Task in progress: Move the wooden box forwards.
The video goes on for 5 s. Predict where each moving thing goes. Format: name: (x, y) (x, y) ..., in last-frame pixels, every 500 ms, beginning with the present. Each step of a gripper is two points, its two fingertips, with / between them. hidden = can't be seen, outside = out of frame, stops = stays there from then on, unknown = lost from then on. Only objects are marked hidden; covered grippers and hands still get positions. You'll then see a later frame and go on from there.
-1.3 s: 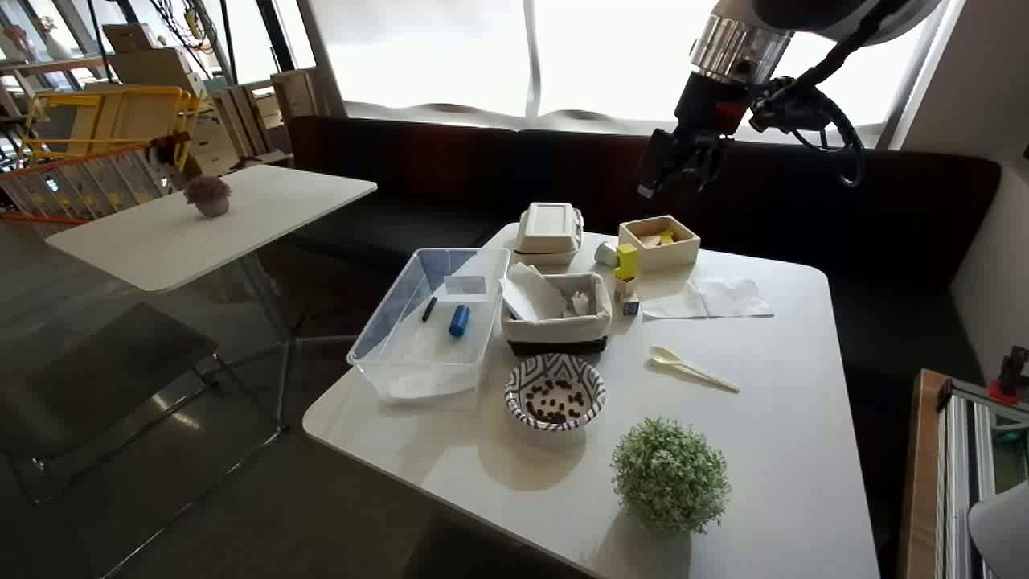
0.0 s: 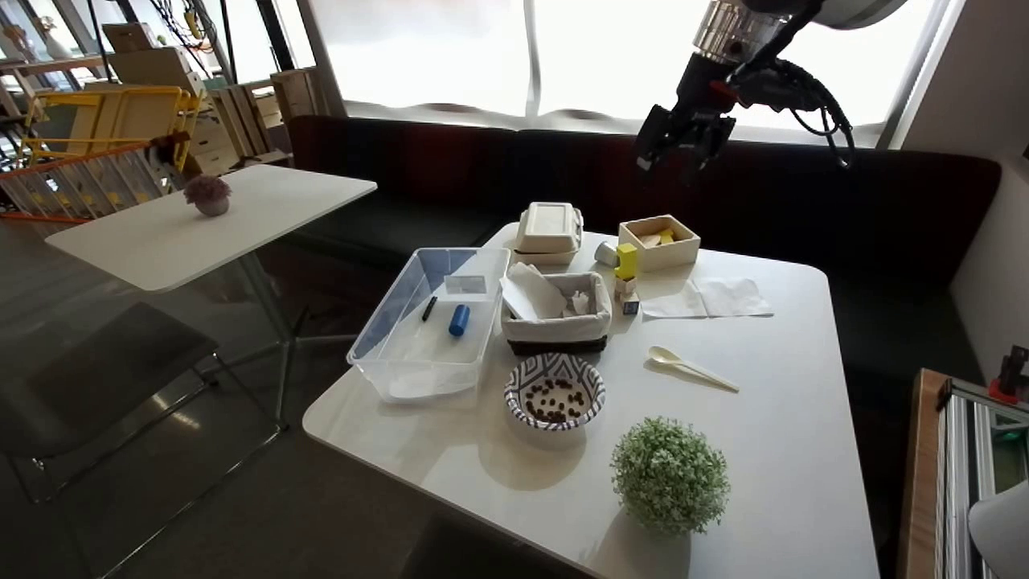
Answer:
gripper: (683, 183)/(642, 186) (683, 166)/(639, 164) (675, 164)/(628, 155) (665, 173)/(621, 161) (665, 173)/(621, 160) (647, 190)/(610, 176) (646, 213)/(616, 199) (639, 224)/(613, 208) (633, 230)/(613, 216) (624, 230)/(617, 225) (622, 229)/(617, 225)

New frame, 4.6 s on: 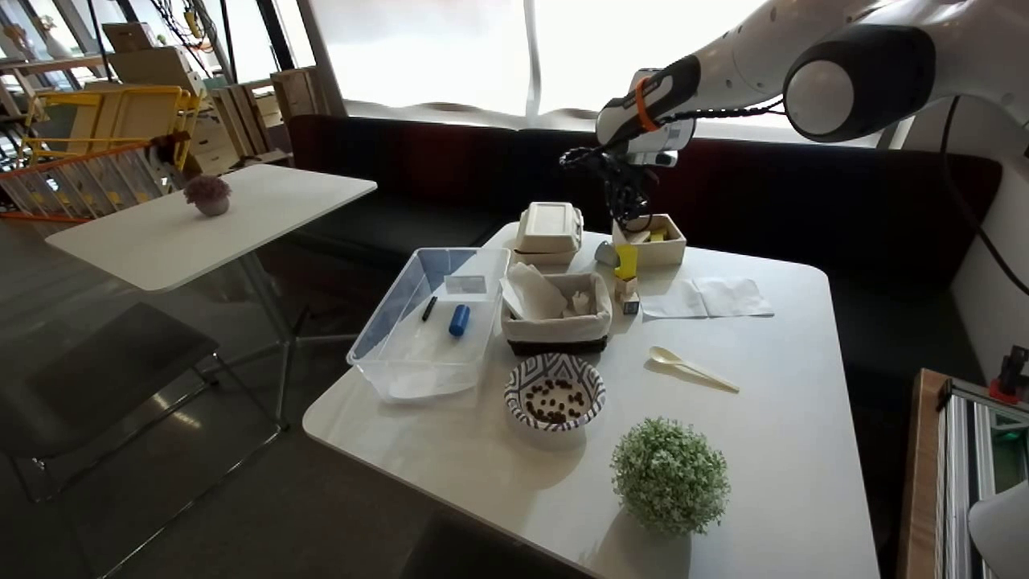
light wooden box: (648, 240) (649, 240) (655, 237) (669, 231) (685, 246) (702, 263) (714, 275) (714, 276) (710, 287) stops
gripper: (623, 229)/(618, 225) (623, 229)/(617, 225) (626, 227)/(620, 224) (639, 218)/(632, 216) (648, 228)/(641, 227) (668, 253)/(662, 251) (681, 260)/(674, 257) (679, 262)/(673, 260) (679, 268)/(664, 261) (704, 253)/(667, 243) (745, 226)/(693, 224)

